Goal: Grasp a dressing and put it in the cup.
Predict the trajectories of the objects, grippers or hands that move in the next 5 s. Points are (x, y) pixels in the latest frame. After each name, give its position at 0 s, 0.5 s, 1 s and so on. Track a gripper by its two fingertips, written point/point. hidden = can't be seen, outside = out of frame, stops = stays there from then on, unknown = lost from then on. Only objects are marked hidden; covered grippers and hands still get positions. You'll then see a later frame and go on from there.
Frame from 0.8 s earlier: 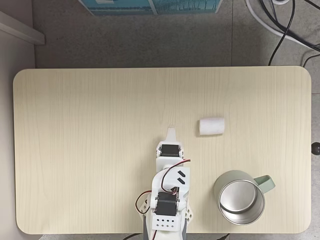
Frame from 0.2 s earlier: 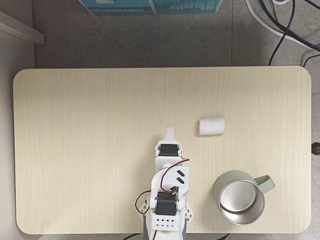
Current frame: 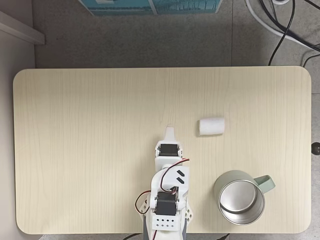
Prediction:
white gauze dressing roll: (211, 126) (211, 126) (211, 126) (211, 126) (211, 126) (211, 126) hidden hidden hidden hidden (237, 197)
white robot gripper: (170, 127)/(170, 125) (172, 130)/(172, 128) (181, 133)/(181, 134) (190, 118)/(189, 127) (200, 118)/(199, 131) (210, 119)/(209, 136) (214, 124)/(213, 136) (213, 135)/(212, 146) (224, 149)/(223, 160) (232, 175)/(231, 187) (237, 199)/(236, 212)

